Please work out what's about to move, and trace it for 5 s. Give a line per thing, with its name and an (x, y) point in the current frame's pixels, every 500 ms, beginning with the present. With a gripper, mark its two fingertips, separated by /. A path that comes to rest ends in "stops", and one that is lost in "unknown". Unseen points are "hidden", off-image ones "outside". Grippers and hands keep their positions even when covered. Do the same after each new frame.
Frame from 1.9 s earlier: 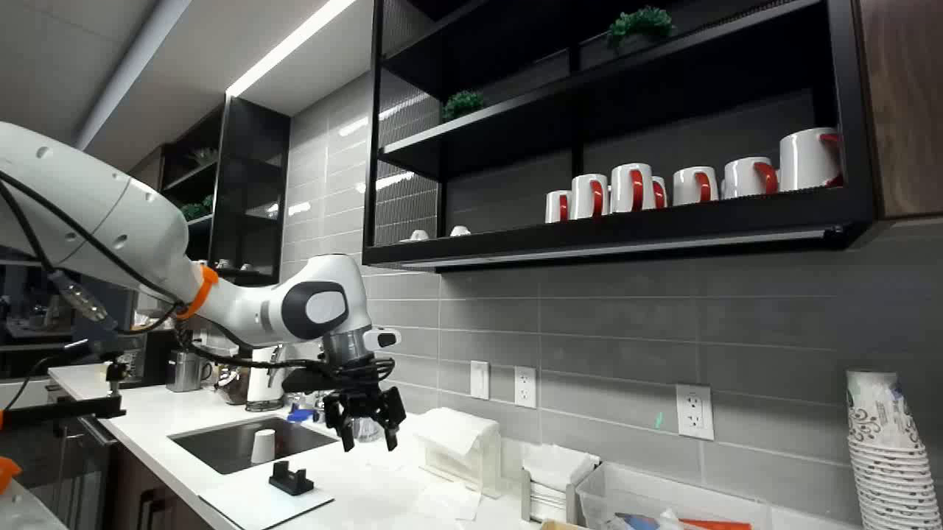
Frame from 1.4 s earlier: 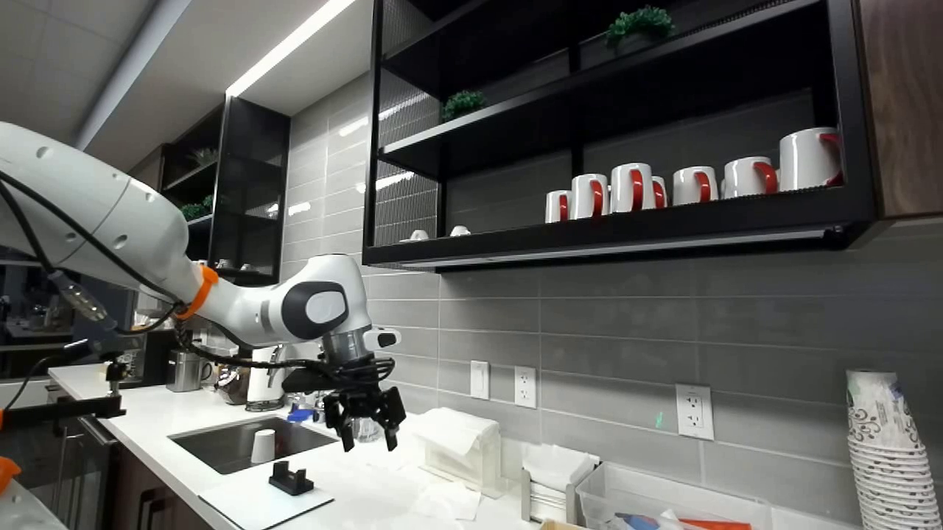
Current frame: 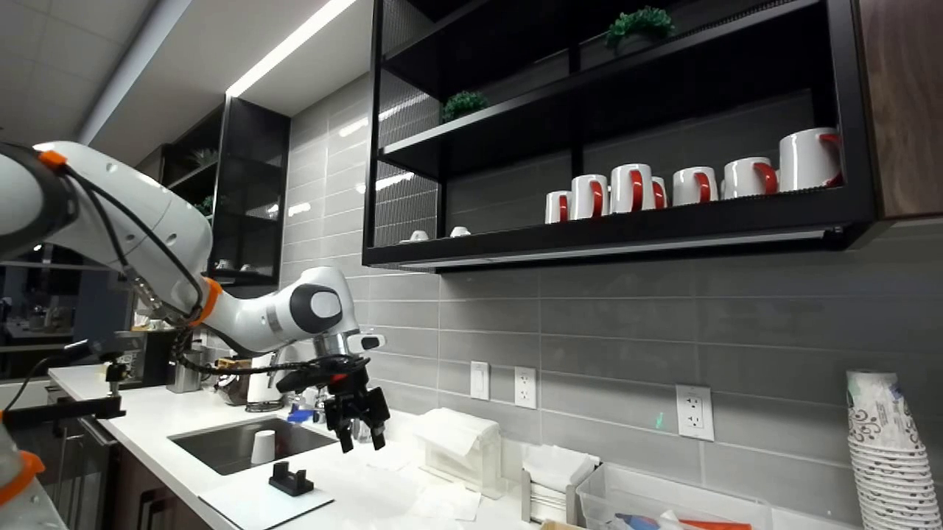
gripper: (381, 447)/(351, 450) (394, 468)/(378, 467) (405, 485)/(396, 482) (408, 479)/(397, 477) (404, 490)/(392, 488) (405, 511)/(393, 510) (408, 518)/(398, 517) (414, 520)/(403, 519) (415, 523)/(408, 522) (414, 515)/(414, 515) (418, 504)/(418, 504)

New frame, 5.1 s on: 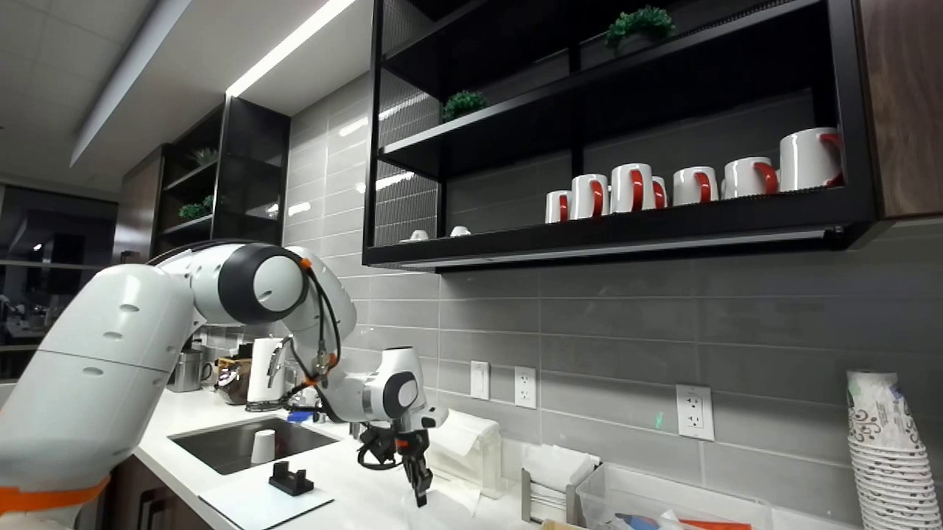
gripper: (422, 503)/(421, 503) (433, 521)/(433, 521) (432, 521)/(432, 521) (422, 499)/(422, 499) (429, 499)/(429, 499) (444, 512)/(444, 511) outside outside outside outside outside

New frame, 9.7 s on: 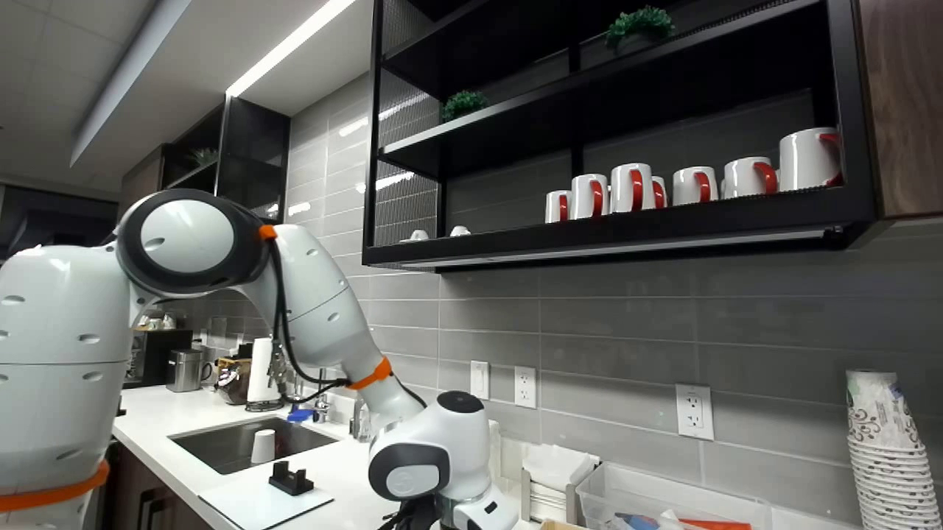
white paper napkin: hidden hidden hidden hidden hidden hidden hidden (449, 529) (447, 525) (447, 516) (449, 507)
gripper: outside outside outside outside outside outside outside outside (445, 523)/(445, 520) (448, 501)/(448, 499) (447, 489)/(447, 487)

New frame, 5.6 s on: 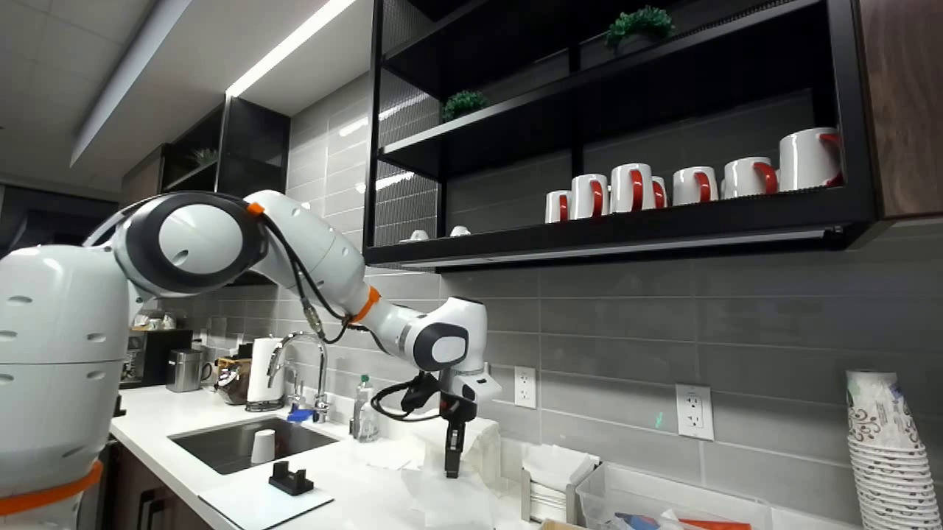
white paper napkin: (451, 498) (452, 492) (454, 486) (456, 481) (461, 479) (474, 484) (496, 498) (510, 508) (517, 517) stops
gripper: (452, 480)/(452, 479) (455, 468)/(455, 466) (454, 461)/(455, 459) (454, 461)/(455, 459) (459, 460)/(460, 458) (476, 457)/(476, 456) (494, 472)/(495, 471) (511, 496)/(512, 495) (520, 507)/(521, 506) stops

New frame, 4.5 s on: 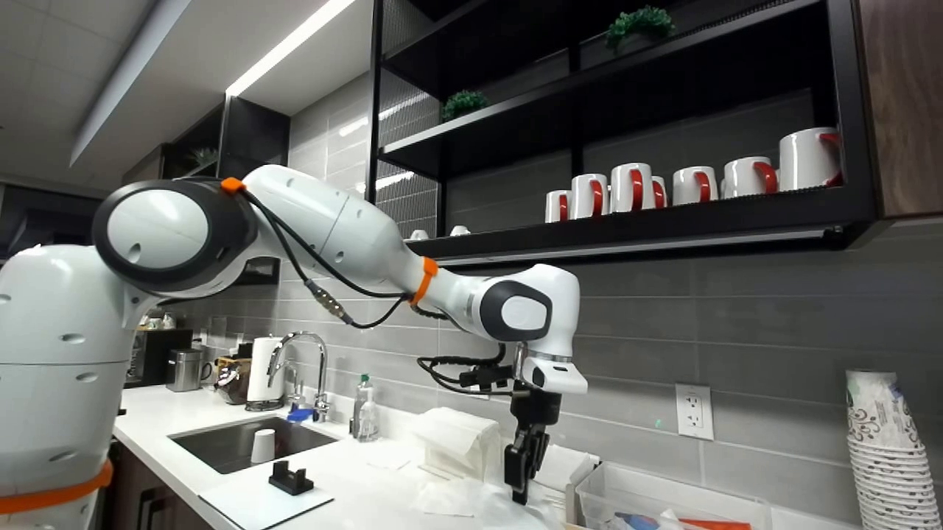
white paper napkin: (517, 517) (519, 518) (515, 517) (510, 516) (513, 514) (522, 512) (530, 511) (540, 510) (551, 508) (556, 505) (557, 502)
gripper: (520, 506)/(521, 505) (519, 509)/(521, 507) (516, 514)/(518, 513) (517, 519)/(519, 518) (529, 523)/(531, 522) (541, 527)/(543, 526) (548, 527)/(550, 526) (550, 520)/(552, 519) (557, 518)/(559, 517) stops

